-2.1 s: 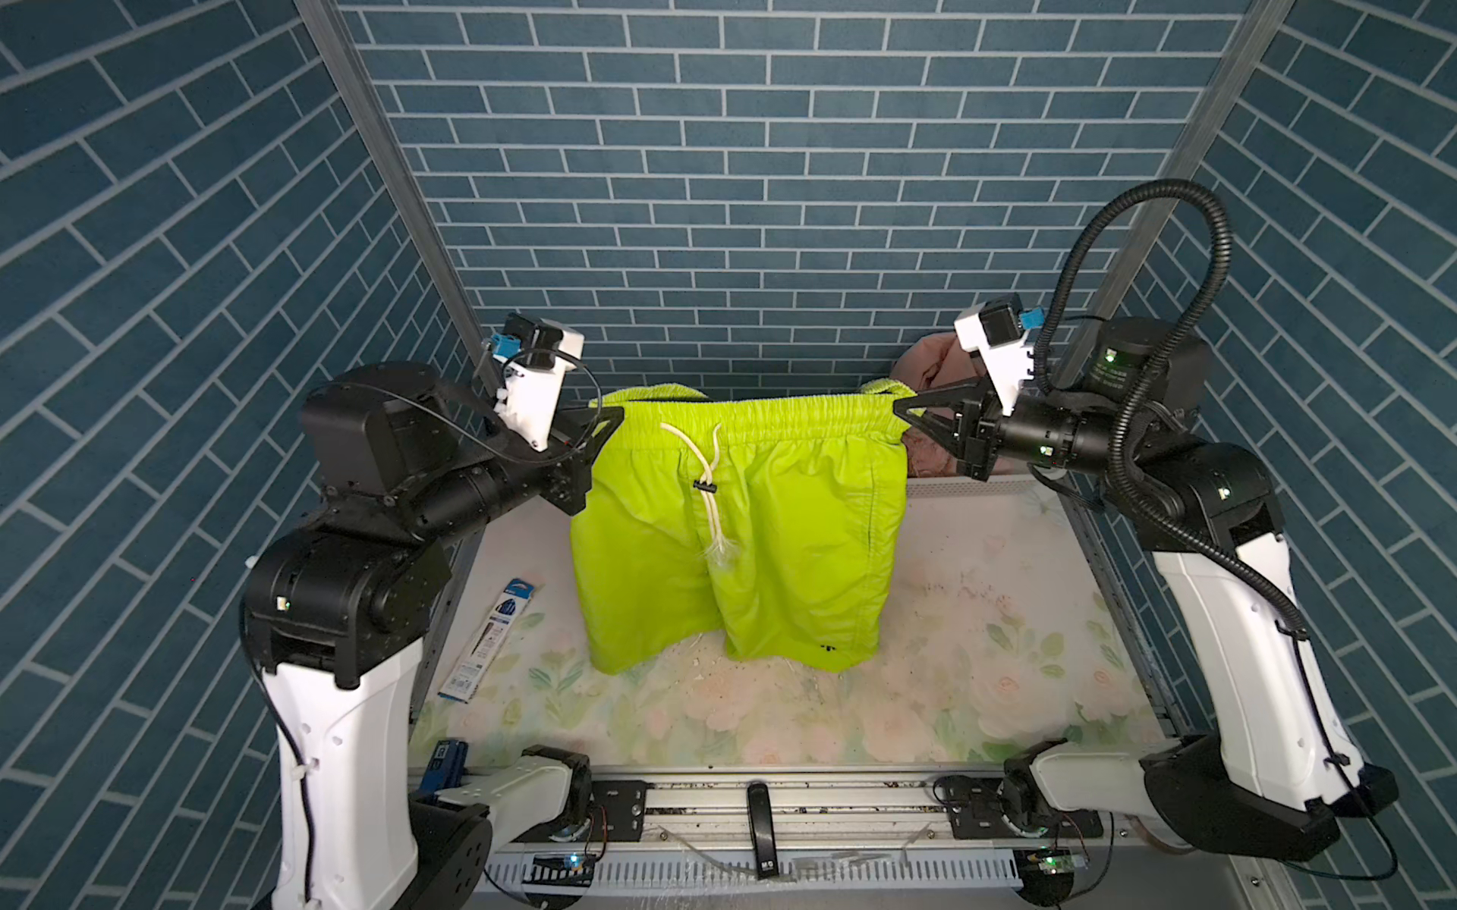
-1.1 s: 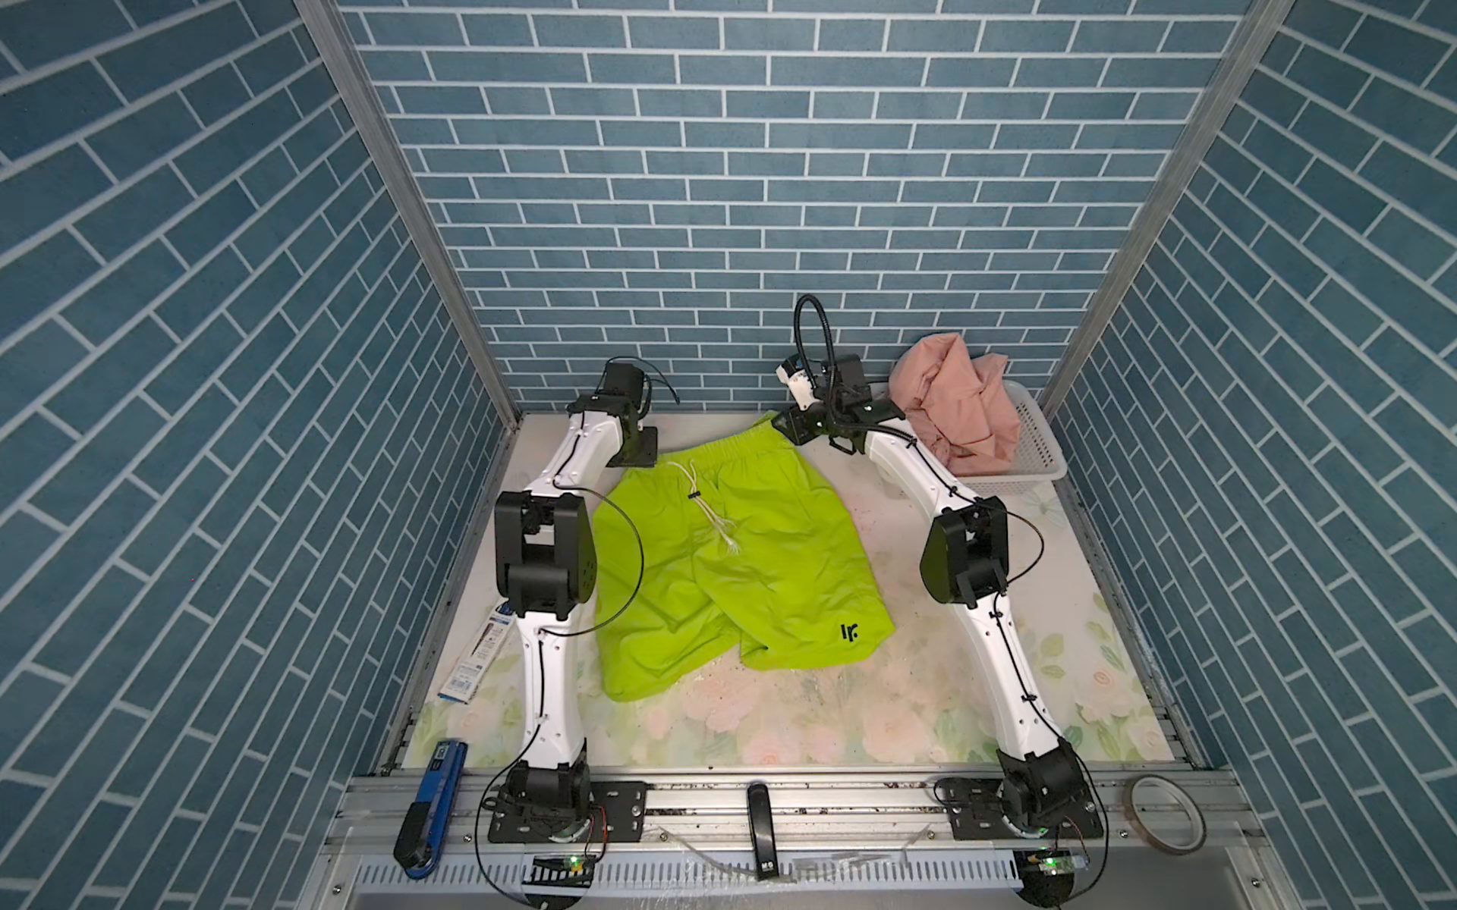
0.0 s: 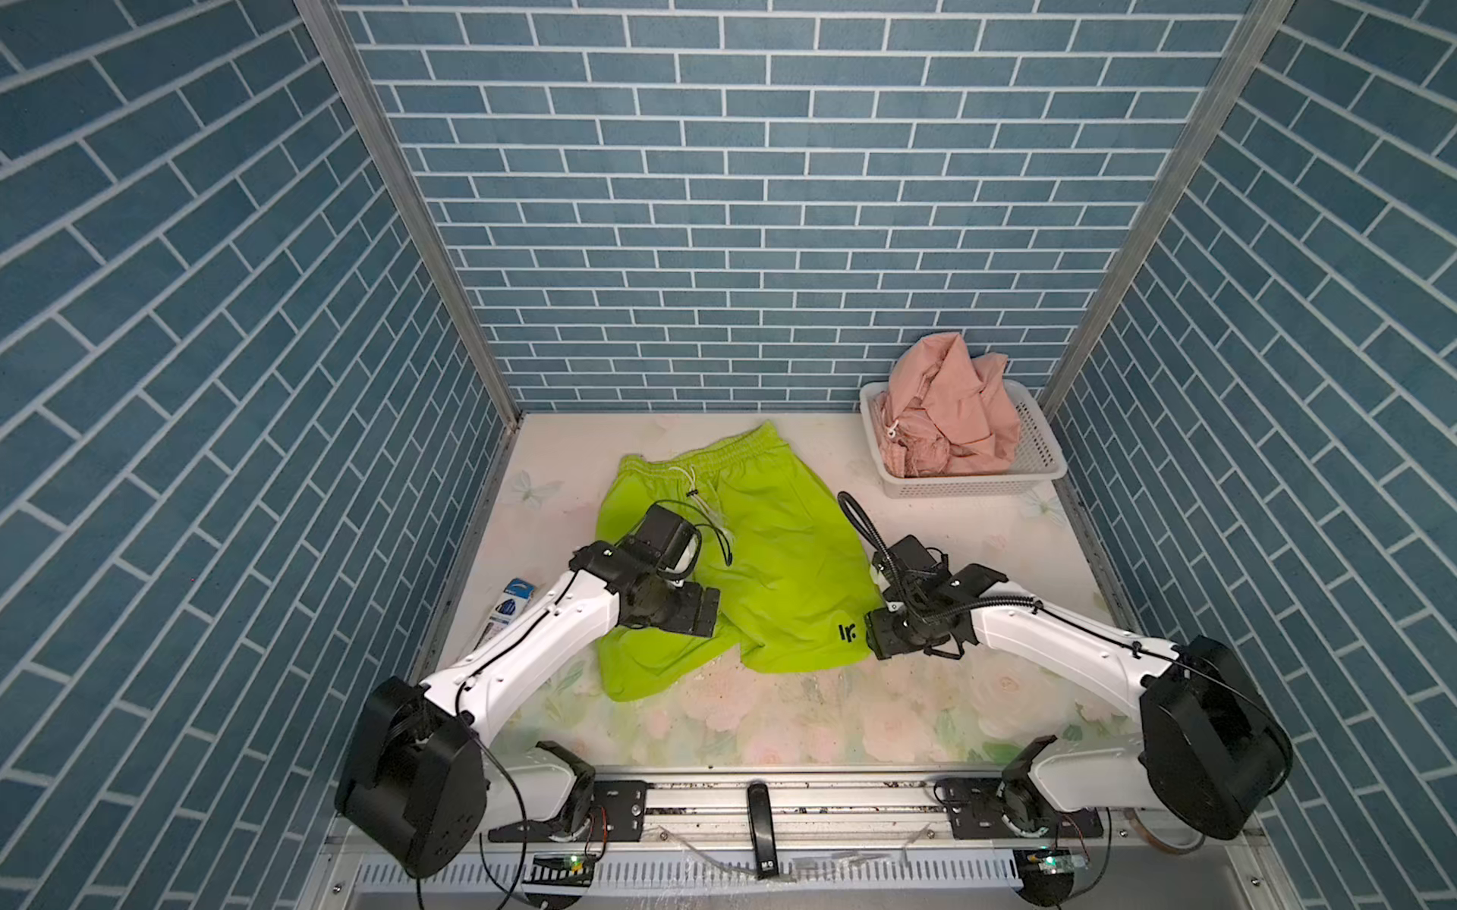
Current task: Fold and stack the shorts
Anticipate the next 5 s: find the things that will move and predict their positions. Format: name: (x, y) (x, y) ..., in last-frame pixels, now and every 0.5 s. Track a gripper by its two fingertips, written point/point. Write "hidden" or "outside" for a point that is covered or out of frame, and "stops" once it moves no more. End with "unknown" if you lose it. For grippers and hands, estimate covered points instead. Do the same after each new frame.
robot's left gripper: (656, 612)/(713, 620) (660, 647)/(714, 656) (707, 652)/(754, 670) (749, 646)/(750, 647) (797, 615)/(840, 637) (633, 459)/(686, 458) (601, 480)/(648, 478) (618, 500)/(620, 499) (592, 500)/(637, 485) (608, 490)/(641, 477) (603, 485)/(644, 468)
robot's right gripper: (869, 643)/(902, 635) (874, 620)/(875, 620) (897, 554)/(908, 553) (888, 545)/(907, 542) (882, 566)/(904, 563) (846, 593)/(868, 587) (831, 607)/(854, 601) (827, 586)/(853, 579) stops

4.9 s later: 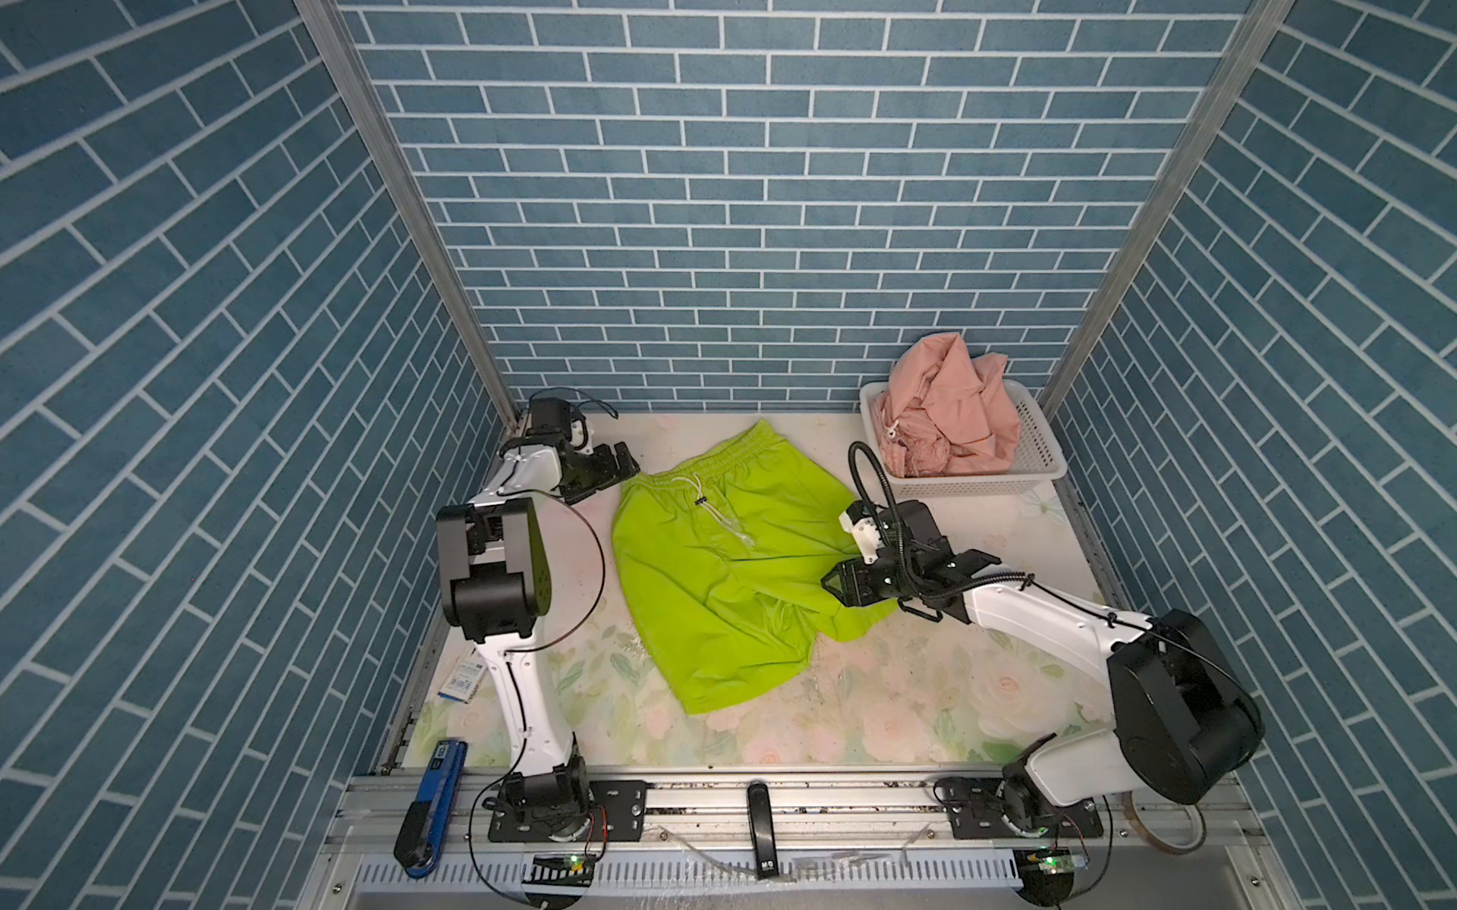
lime green shorts: (740, 562) (742, 562) (706, 569) (706, 569) (706, 566) (738, 550) (738, 557) (739, 555) (740, 553) (740, 565) (740, 578)
robot's left gripper: (597, 487)/(638, 468) (636, 494)/(637, 493) (568, 530)/(570, 529) (569, 533)/(571, 533) (573, 540)/(575, 539) (597, 580)/(598, 578) (591, 576)/(593, 575) (592, 579)/(594, 578) (587, 575)/(589, 574) (554, 601)/(606, 569) (562, 626)/(610, 589)
robot's right gripper: (822, 584)/(847, 576) (821, 583)/(845, 577) (826, 566)/(851, 560) (793, 641)/(818, 633) (800, 624)/(801, 624) (859, 564)/(876, 562) (836, 679)/(863, 668) (812, 687)/(831, 678) (861, 677)/(862, 676) (881, 698)/(907, 686) (848, 730)/(877, 704)

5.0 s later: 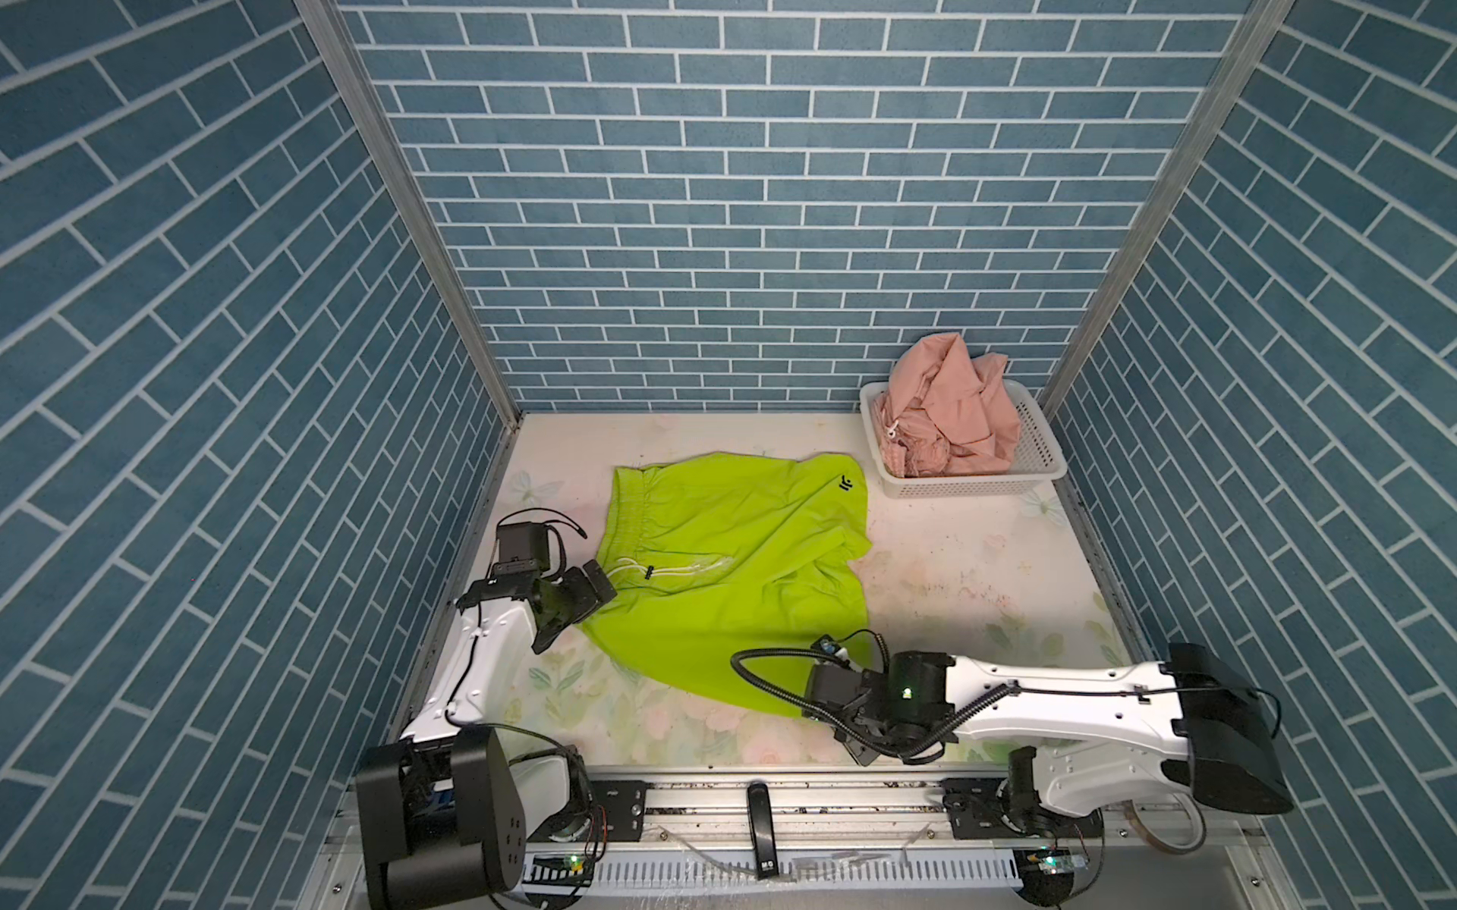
lime green shorts: (740, 578) (740, 578) (739, 576) (736, 565) (731, 565) (730, 569) (733, 563) (735, 560) (735, 566) (724, 558) (712, 548)
robot's left gripper: (562, 626)/(610, 589) (560, 636)/(605, 597) (576, 612)/(590, 600) (577, 583)/(580, 581) (563, 586)/(567, 584) (559, 588)/(563, 586) (546, 560)/(550, 558) (543, 565)/(547, 563) (551, 560)/(555, 558) (552, 534)/(556, 532) (555, 520)/(559, 519)
robot's right gripper: (848, 730)/(877, 704) (847, 727)/(875, 700) (864, 709)/(865, 709) (878, 668)/(879, 668) (911, 608)/(911, 608) (914, 541)/(915, 540) (884, 505)/(885, 505) (912, 552)/(913, 551) (889, 511)/(890, 511) (850, 468)/(850, 467) (829, 465)/(830, 465)

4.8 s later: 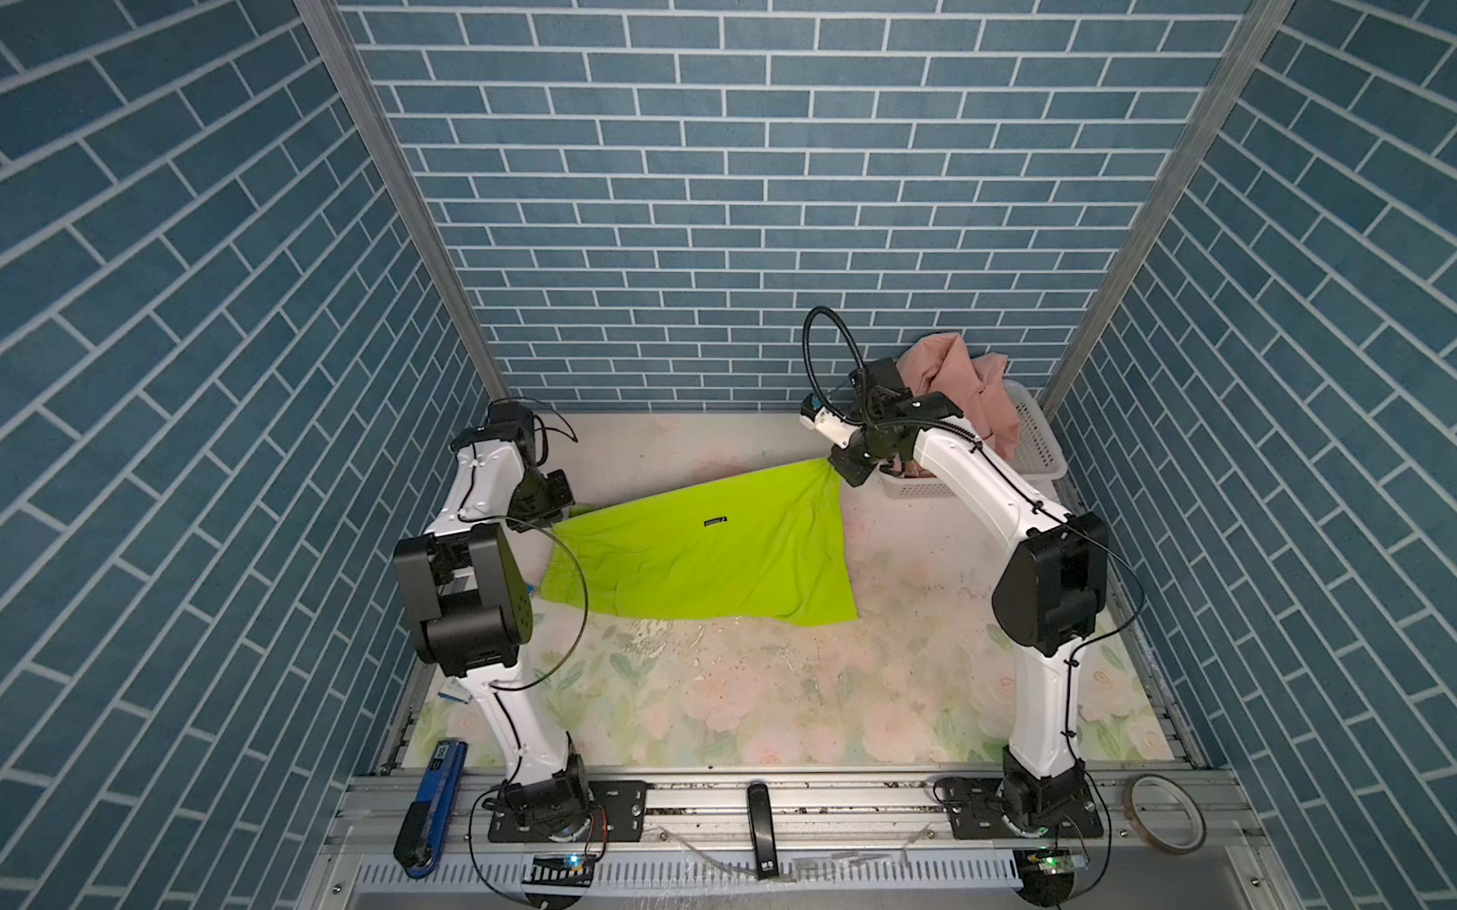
lime green shorts: (715, 548) (707, 548) (701, 548) (700, 548) (697, 548) (733, 562) (772, 578) (781, 582) (771, 580) (764, 578) (762, 573)
robot's left gripper: (553, 523)/(557, 521) (549, 518)/(565, 511) (518, 500)/(570, 478) (533, 528)/(585, 500) (551, 543)/(602, 514) (564, 544)/(615, 517) (583, 548)/(634, 524) (658, 525)/(703, 509) (645, 525)/(690, 512) (640, 516)/(685, 501) (634, 574)/(681, 554)
robot's right gripper: (836, 462)/(836, 461) (818, 468)/(822, 465) (820, 481)/(846, 469) (841, 596)/(877, 594) (808, 596)/(825, 595) (853, 589)/(854, 589) (919, 624)/(939, 629) (909, 568)/(945, 573) (900, 544)/(930, 548) (916, 628)/(947, 641) (912, 652)/(913, 652)

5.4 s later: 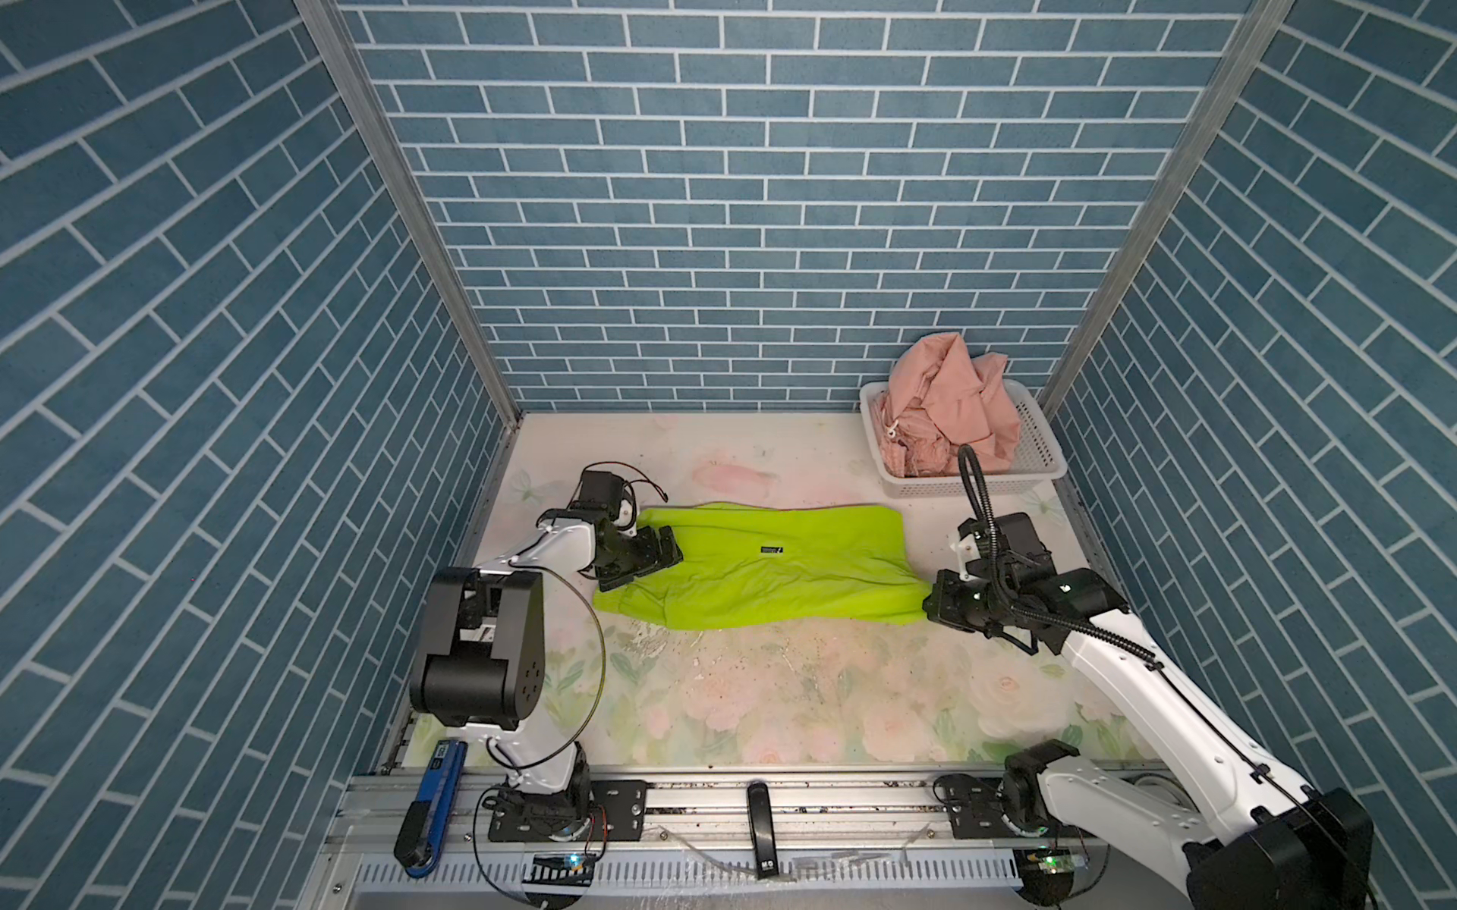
lime green shorts: (760, 566) (765, 582) (763, 582) (761, 582) (763, 582) (782, 582) (801, 582) (813, 582) stops
robot's left gripper: (634, 576)/(680, 557) (633, 575)/(680, 557) (576, 522)/(629, 500) (513, 540)/(570, 509) (514, 546)/(570, 515) (513, 551)/(571, 521) (504, 552)/(556, 518) (513, 563)/(564, 528) (528, 577)/(575, 542) (580, 602)/(616, 563) (644, 609)/(670, 571)
robot's right gripper: (926, 606)/(927, 606) (938, 624)/(963, 631) (769, 614)/(799, 599) (691, 642)/(712, 606) (734, 644)/(734, 643) (799, 675)/(812, 656) (690, 693)/(702, 650) (676, 681)/(684, 637) (676, 654)/(677, 652) (690, 638)/(691, 636) (681, 629)/(682, 627)

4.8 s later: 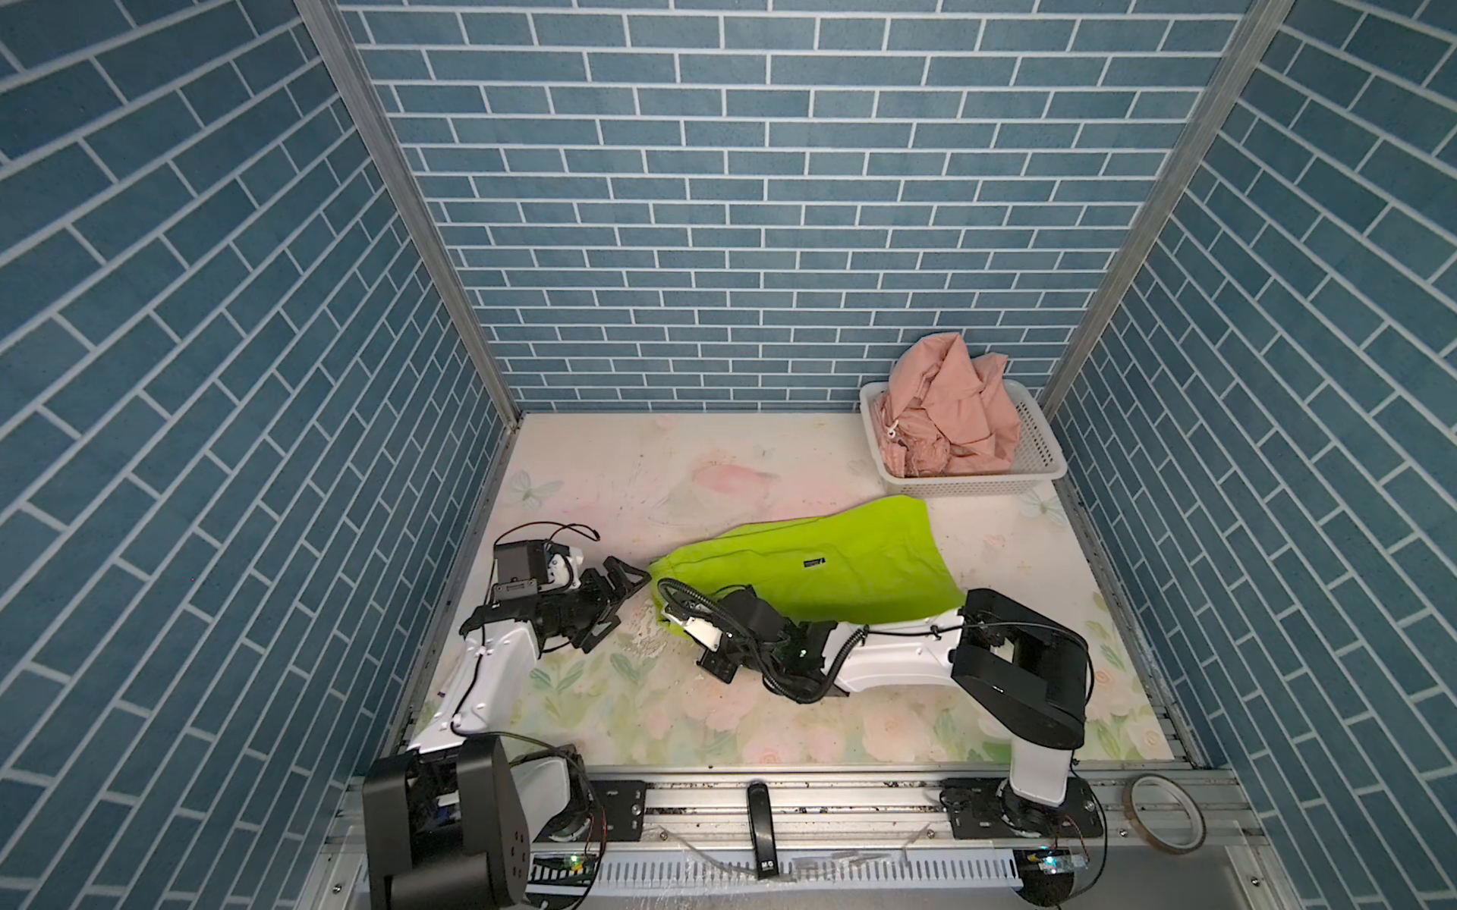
lime green shorts: (813, 571) (811, 573) (801, 579) (723, 574) (706, 585) (715, 591) (724, 589) (739, 587) (757, 580) (762, 571) (763, 566)
robot's left gripper: (621, 617)/(649, 576) (660, 615)/(685, 577) (676, 597)/(679, 594) (614, 564)/(618, 560) (595, 569)/(599, 565) (594, 584)/(598, 579) (633, 561)/(639, 558) (694, 547)/(701, 545) (727, 526)/(734, 525) (705, 511)/(712, 511) (661, 512)/(669, 511)
robot's right gripper: (686, 632)/(687, 630) (679, 628)/(680, 626) (674, 646)/(689, 617) (739, 630)/(754, 605) (707, 647)/(707, 646) (759, 611)/(765, 605) (828, 638)/(828, 638) (826, 645)/(827, 645) (829, 648)/(830, 648) (782, 634)/(782, 634) (716, 643)/(717, 642)

